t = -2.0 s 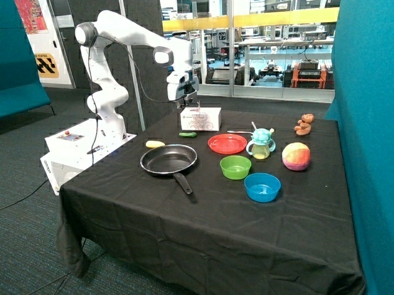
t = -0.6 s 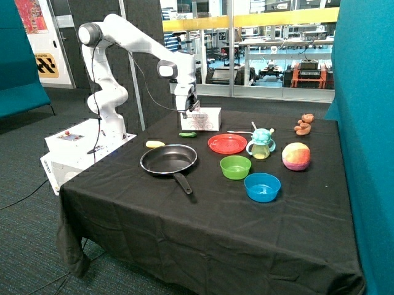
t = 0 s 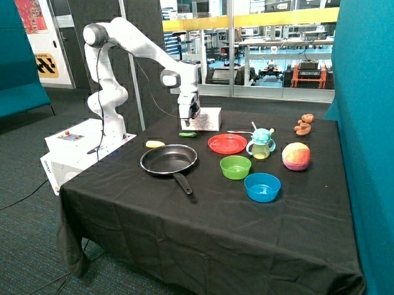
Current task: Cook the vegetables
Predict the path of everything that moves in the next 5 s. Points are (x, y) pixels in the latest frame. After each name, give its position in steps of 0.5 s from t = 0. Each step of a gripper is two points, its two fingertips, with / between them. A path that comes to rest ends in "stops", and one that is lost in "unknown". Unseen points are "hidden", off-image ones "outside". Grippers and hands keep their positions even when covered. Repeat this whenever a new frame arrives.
gripper: (189, 126)/(194, 120) (188, 130)/(193, 124) (188, 134)/(193, 128) (187, 137)/(192, 130) (187, 139)/(192, 133) (187, 141)/(191, 134) stops

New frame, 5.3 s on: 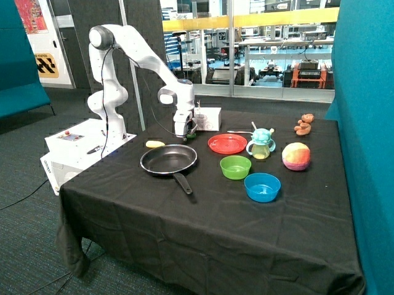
green toy vegetable: (188, 135) (188, 136) (187, 136) (187, 131) (186, 127) (184, 124) (177, 132) (172, 142) (173, 147) (172, 156) (172, 160)
gripper: (187, 141)/(190, 137) (187, 140)/(189, 137) (187, 139)/(188, 138) (188, 136)/(189, 135) (188, 128)/(189, 127) (184, 127)/(186, 125) (176, 134)/(178, 133) (171, 144)/(174, 143) (172, 149)/(175, 148) stops

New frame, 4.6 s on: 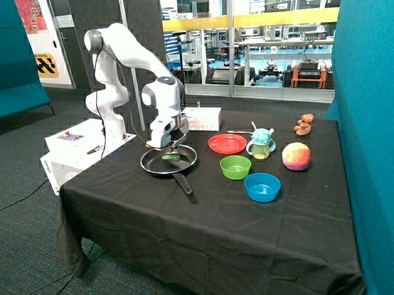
gripper: (171, 151)/(174, 149) (173, 150)/(176, 148) (175, 144)/(179, 139) (173, 136)/(179, 129) (167, 126)/(174, 120) (164, 128)/(168, 122) (154, 133)/(159, 127) (148, 138)/(153, 131) (148, 141)/(152, 135) (150, 144)/(154, 138) (151, 146)/(155, 140)

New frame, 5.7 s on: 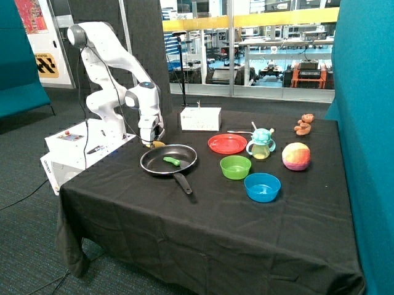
yellow toy corn cob: (155, 144) (155, 144) (155, 144) (155, 143) (157, 136) (161, 128) (165, 133) (170, 138) (172, 145) (172, 148) (172, 151)
gripper: (153, 148)/(157, 142) (154, 148)/(158, 143) (155, 147)/(158, 144) (155, 147)/(157, 144) (157, 138)/(158, 136) (161, 131)/(163, 128) (167, 132)/(169, 130) (170, 140)/(173, 137) (171, 147)/(174, 144) (171, 153)/(174, 150) (171, 154)/(174, 151)

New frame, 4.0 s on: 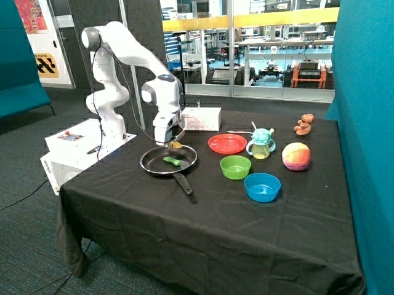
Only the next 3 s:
yellow toy corn cob: (172, 145) (172, 148) (172, 151) (172, 152) (171, 155) stops
gripper: (171, 147)/(174, 144) (171, 153)/(174, 150) (171, 154)/(174, 151) (171, 155)/(174, 151) (169, 154)/(173, 151) (167, 153)/(172, 148) (163, 147)/(171, 140)

